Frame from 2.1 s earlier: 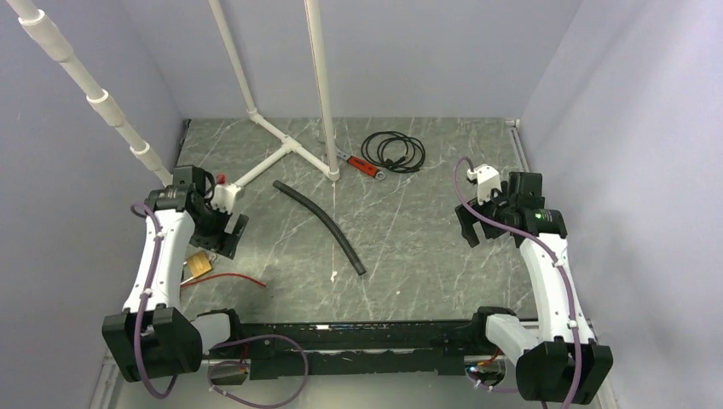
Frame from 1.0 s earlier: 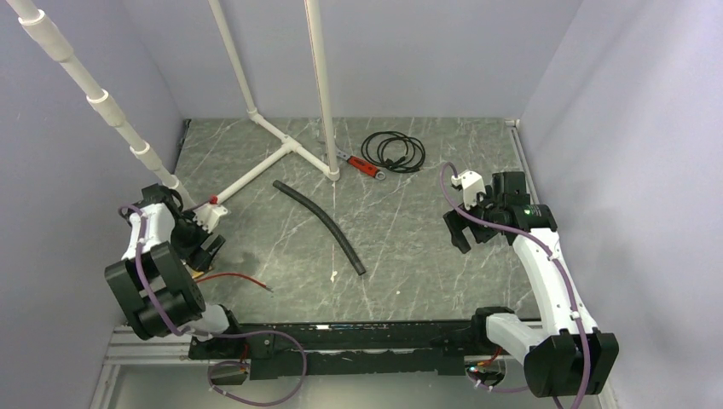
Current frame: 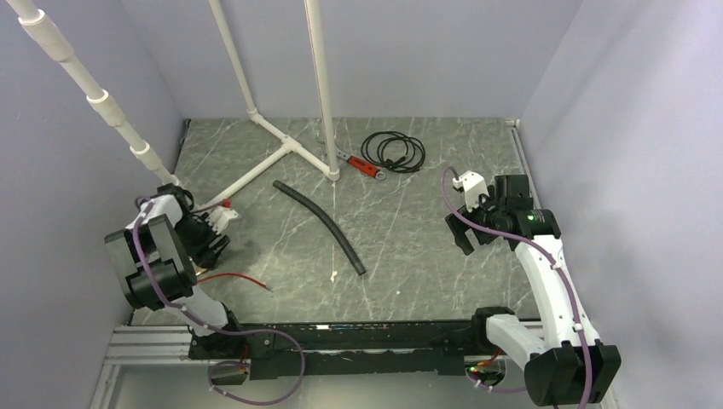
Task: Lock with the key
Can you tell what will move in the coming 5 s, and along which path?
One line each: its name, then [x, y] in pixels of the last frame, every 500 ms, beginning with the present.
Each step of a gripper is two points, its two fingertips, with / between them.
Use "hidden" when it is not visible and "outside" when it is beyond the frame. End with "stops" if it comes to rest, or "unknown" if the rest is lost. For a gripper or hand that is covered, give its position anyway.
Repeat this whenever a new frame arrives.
brass padlock: [195, 267] [236, 255] [274, 250] [317, 240] [351, 235] [373, 236] [376, 236] [379, 235] [387, 224] [389, 195] [385, 204]
robot's left gripper: [202, 252]/[214, 267] [245, 241]/[253, 257] [282, 236]/[288, 255] [325, 230]/[328, 250] [366, 222]/[369, 242] [382, 223]/[384, 243] [384, 224]/[388, 243] [386, 223]/[390, 242] [364, 191]/[374, 213] [358, 195]/[361, 221] [366, 216]/[366, 221]
robot's right gripper: [457, 242]/[484, 222] [454, 241]/[482, 223] [443, 230]/[471, 217] [420, 219]/[443, 219] [401, 220]/[417, 232] [392, 222]/[404, 235] [384, 223]/[393, 234] [386, 227]/[388, 230] [392, 217]/[394, 220] [397, 193]/[397, 193] [392, 200]/[392, 199]

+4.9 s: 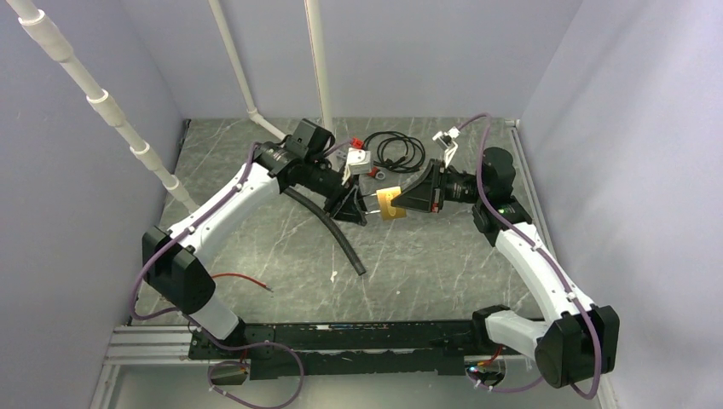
brass padlock: [385, 203] [381, 206] [384, 218] [389, 222] [388, 219] [387, 216] [385, 208] [390, 203] [386, 188] [385, 179] [385, 177]
robot's left gripper: [367, 214]/[366, 222] [362, 222]/[362, 223] [363, 230]/[363, 231] [367, 232]/[367, 232] [369, 231]/[369, 231] [358, 189]/[358, 216] [363, 194]/[360, 215] [368, 200]/[368, 201] [365, 189]/[365, 189] [365, 180]/[365, 180] [365, 180]/[365, 180]
robot's right gripper: [392, 200]/[392, 199] [395, 212]/[399, 197] [406, 233]/[411, 200] [401, 242]/[400, 212] [392, 241]/[391, 225] [390, 233]/[391, 227] [385, 219]/[386, 214] [383, 222]/[386, 207] [377, 213]/[381, 195] [375, 199]/[377, 188] [373, 195]/[374, 190]

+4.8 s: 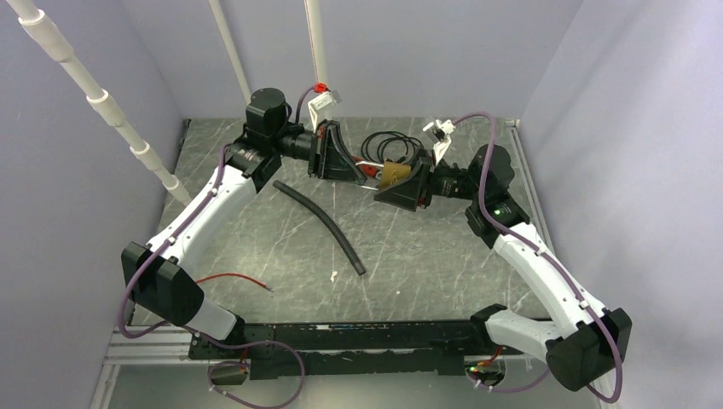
brass padlock: [385, 176] [385, 178] [384, 183] [385, 184] [385, 183] [385, 184] [385, 188] [384, 192] [382, 197] [371, 204] [370, 212]
robot's left gripper: [366, 179]/[366, 180] [363, 176]/[361, 181] [358, 174]/[355, 181] [365, 184]/[365, 184] [369, 183]/[369, 183] [371, 186]/[371, 186] [372, 186]/[372, 186] [373, 188]/[373, 188] [365, 193]/[365, 193] [352, 200]/[352, 200] [356, 211]/[356, 211]
robot's right gripper: [374, 196]/[374, 188] [373, 197]/[373, 193] [375, 200]/[375, 197] [377, 201]/[377, 197] [376, 201]/[376, 197] [375, 203]/[374, 199] [374, 204]/[373, 200] [374, 205]/[373, 201] [379, 206]/[379, 189] [399, 207]/[399, 193] [395, 221]/[395, 211]

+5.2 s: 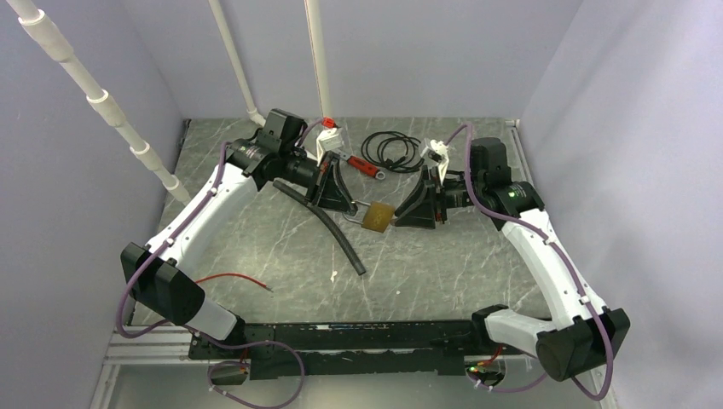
brass padlock: [372, 215] [373, 215] [364, 204] [361, 202] [358, 200] [357, 204] [357, 206] [364, 210] [370, 216] [371, 220] [383, 212]
small silver key: [395, 221] [396, 221] [411, 216] [457, 179] [480, 160] [481, 160] hidden hidden hidden hidden hidden
robot's left gripper: [356, 211]/[356, 211] [357, 210]/[357, 210] [349, 200]/[349, 200] [347, 199]/[347, 199] [346, 199]/[346, 199] [346, 202]/[346, 202] [348, 198]/[348, 198] [353, 199]/[353, 199] [359, 211]/[359, 211] [360, 213]/[360, 213] [354, 209]/[360, 212]
robot's right gripper: [395, 222]/[395, 213] [395, 220]/[395, 219] [416, 215]/[417, 215] [464, 179]/[465, 179] [487, 157]/[488, 157] [484, 162]/[485, 162] [473, 149]/[495, 148] [407, 192]/[425, 163] [372, 235]/[381, 198] [367, 237]/[375, 202] [375, 227]/[384, 203]

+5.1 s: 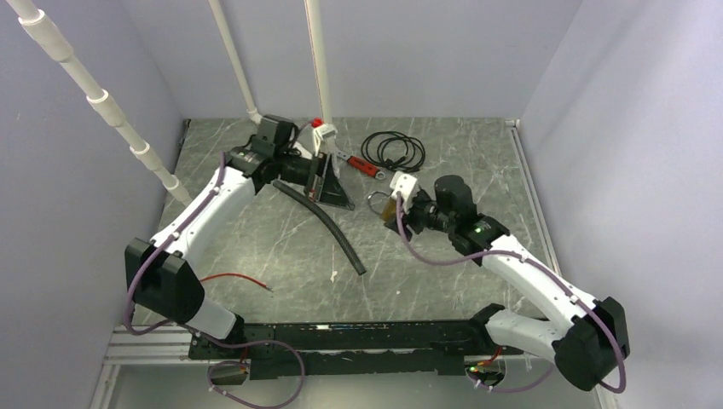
brass padlock: [386, 209] hidden hidden hidden [459, 163] [459, 163] [459, 163] [459, 163] [459, 163] [459, 163] hidden
robot's left gripper: [347, 201]/[353, 205] [313, 178]/[329, 185] [300, 181]/[319, 194] [293, 183]/[314, 198] [281, 183]/[301, 193] [248, 199]/[271, 207] [201, 241]/[226, 252] [162, 254]/[189, 250] [154, 268]/[179, 258] [160, 274]/[184, 263] [163, 268]/[180, 261]
robot's right gripper: [386, 222]/[397, 200] [429, 188]/[448, 181] [452, 174]/[471, 173] [449, 169]/[468, 171] [445, 163]/[470, 165] [447, 139]/[476, 140] [429, 146]/[457, 138] [423, 163]/[451, 153] stops

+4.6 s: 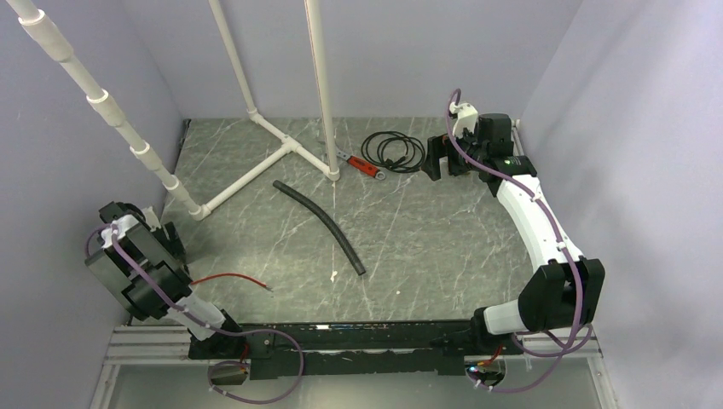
orange padlock with keys: [169, 266] [179, 262] [197, 257] [255, 245] [313, 233] [354, 230] [362, 240] [364, 242] [364, 243] [364, 235] [364, 224]
robot's left gripper: [159, 274]/[185, 262] [167, 267]/[180, 261] [190, 254]/[204, 254] [254, 235]/[264, 242] [344, 212]/[349, 217] [355, 224]/[359, 227] [367, 240]/[370, 243] [370, 239]/[373, 242] [366, 238]/[369, 242] [317, 184]/[326, 201] [339, 189]/[342, 208]
robot's right gripper: [423, 167]/[451, 156] [422, 167]/[450, 157] [417, 178]/[443, 164] [412, 198]/[434, 175] [396, 224]/[404, 195] [374, 239]/[373, 215] [377, 246]/[374, 221] [377, 248]/[373, 228] [371, 238]/[370, 233] [376, 224]/[377, 215] [369, 220]/[370, 212]

